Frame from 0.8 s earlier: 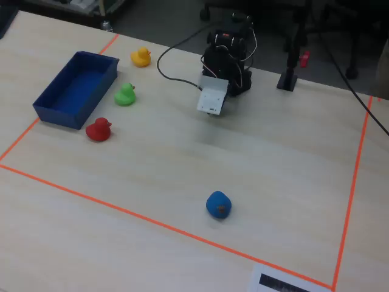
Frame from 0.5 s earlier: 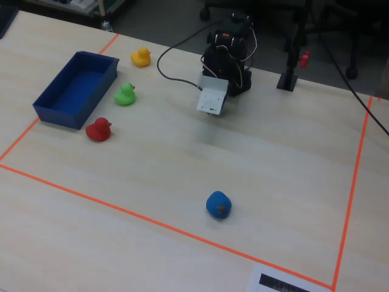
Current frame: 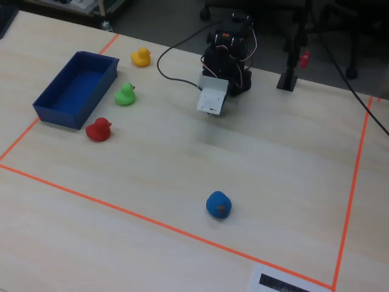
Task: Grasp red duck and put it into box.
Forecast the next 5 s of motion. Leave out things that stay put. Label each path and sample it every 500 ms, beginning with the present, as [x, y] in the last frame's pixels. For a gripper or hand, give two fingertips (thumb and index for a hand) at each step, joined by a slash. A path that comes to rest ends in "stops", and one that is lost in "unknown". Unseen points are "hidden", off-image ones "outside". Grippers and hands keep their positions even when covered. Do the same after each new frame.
gripper: [211, 115]/[211, 115] [211, 115]/[211, 115] [211, 115]/[211, 115] [211, 115]/[211, 115] [212, 115]/[213, 116] [192, 113]/[192, 113] [119, 96]/[120, 96] [73, 108]/[78, 118] [79, 116]/[84, 128] [95, 120]/[101, 132] [95, 121]/[101, 133]

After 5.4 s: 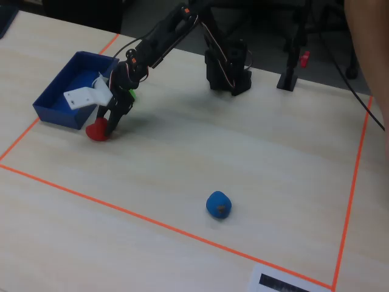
red rubber duck: [98, 130] [94, 129] [86, 116] [60, 87] [58, 84] [62, 97] [63, 102] stops
human hand: outside outside outside outside [388, 125]/[383, 136] [388, 128]/[385, 140] [388, 113]/[385, 123] outside outside outside outside
gripper: [97, 125]/[102, 135] [94, 126]/[96, 130] [88, 116]/[89, 119] [57, 82]/[57, 84] [58, 78]/[58, 81] [64, 95]/[63, 98] [62, 93]/[59, 102] [69, 72]/[64, 77] [194, 106]/[197, 107] [211, 115]/[211, 115] [212, 115]/[212, 115]

